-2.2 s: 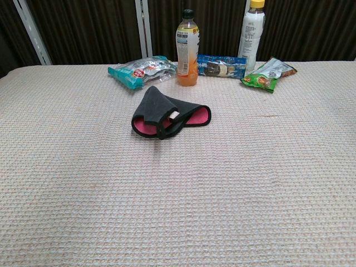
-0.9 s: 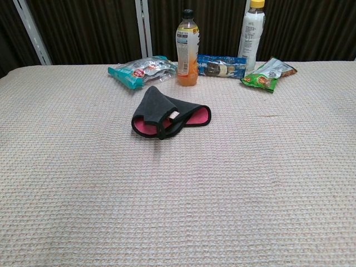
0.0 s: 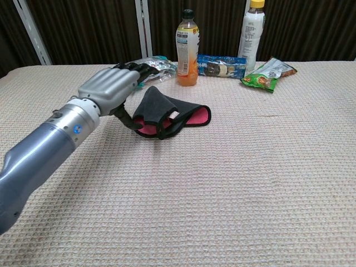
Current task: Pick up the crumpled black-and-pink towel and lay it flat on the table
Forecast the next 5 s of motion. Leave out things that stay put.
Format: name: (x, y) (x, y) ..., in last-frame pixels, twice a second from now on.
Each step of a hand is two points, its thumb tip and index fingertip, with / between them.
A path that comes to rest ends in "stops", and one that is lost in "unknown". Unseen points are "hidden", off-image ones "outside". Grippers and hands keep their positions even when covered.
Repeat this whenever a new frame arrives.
black-and-pink towel: (167, 115) (167, 115) (167, 115) (167, 115) (167, 114) (174, 102) (231, 71) (245, 59) (251, 59) (263, 54) (262, 54)
left robot hand: (142, 127)/(159, 72) (169, 135)/(190, 83) (170, 120)/(178, 82) (167, 118)/(162, 107) (160, 106)/(157, 98) (175, 59)/(176, 52) outside outside outside outside outside
right robot hand: outside outside outside outside outside outside outside outside (355, 100)/(353, 75) (348, 103)/(342, 78) (348, 103)/(342, 79)

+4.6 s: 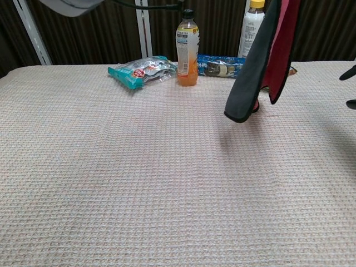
black-and-pink towel: (266, 53) (262, 55) (255, 57) (250, 61) (259, 62) (274, 60) (278, 60) (276, 59) (276, 58) (277, 57) (274, 54)
right robot hand: (347, 103)/(340, 79) (349, 103)/(343, 79) (345, 106)/(339, 82) (329, 108)/(326, 87) (307, 108)/(308, 89) (293, 107)/(297, 90) (293, 105)/(298, 93) (300, 102)/(305, 96) (309, 96)/(314, 92) (317, 91)/(321, 88) (327, 83)/(332, 81)

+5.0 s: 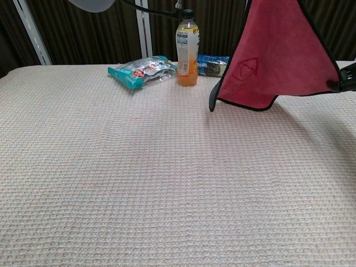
black-and-pink towel: (274, 54) (266, 50) (259, 51) (242, 50) (231, 50) (229, 57) (228, 74) (215, 120) (208, 134) (202, 143) (189, 161)
left robot hand: outside outside outside outside outside (183, 11)/(175, 6) (175, 33)/(166, 27) (148, 90)/(137, 86) (134, 115)/(122, 110) (123, 148)/(110, 143) (109, 207)/(124, 180)
right robot hand: (327, 83)/(332, 81) (342, 59)/(347, 57) (333, 29)/(338, 26) (314, 19)/(319, 16) (300, 19)/(306, 17) (300, 37)/(308, 35) (316, 76)/(326, 72) (321, 124)/(337, 131) (324, 147)/(341, 156) (333, 156)/(350, 163) (349, 154)/(355, 157)

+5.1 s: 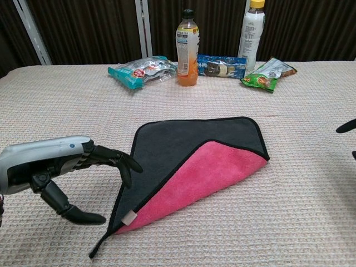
left robot hand: (106, 220)/(128, 187) (93, 198)/(128, 146) (28, 130)/(46, 76) outside outside outside outside outside outside outside outside
right robot hand: (353, 153)/(355, 156) (355, 146)/(342, 125) (313, 126)/(329, 130) (267, 144)/(274, 142) (246, 145)/(228, 113) (243, 145)/(207, 93) (226, 154)/(200, 121) (216, 154)/(196, 134) (218, 156)/(204, 144) (218, 154)/(211, 147) (218, 150)/(214, 141)

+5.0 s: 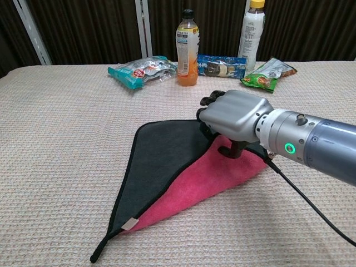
black-and-pink towel: (186, 166) (185, 166) (191, 160) (198, 158) (202, 159) (205, 163) (211, 171) (214, 176) stops
right robot hand: (218, 150)/(214, 141) (219, 147)/(215, 139) (241, 145)/(233, 133) (256, 161)/(246, 147) (264, 185)/(253, 169) (273, 208)/(261, 189) (285, 230)/(270, 207) (298, 248)/(248, 204) (317, 244)/(243, 179) (336, 193)/(284, 126) (355, 159)/(330, 98)

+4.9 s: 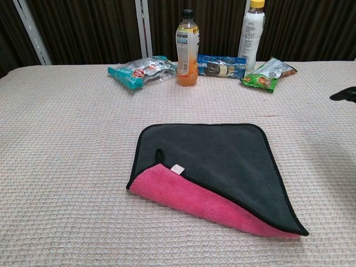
left robot hand: outside (31, 137)/(49, 82) (124, 147)/(137, 120) (164, 170)/(176, 147) (164, 180)/(177, 160) (147, 186)/(162, 166) (144, 186)/(162, 162) (145, 186)/(164, 161) (148, 191)/(167, 166) (144, 199)/(162, 175) (137, 205)/(155, 184)

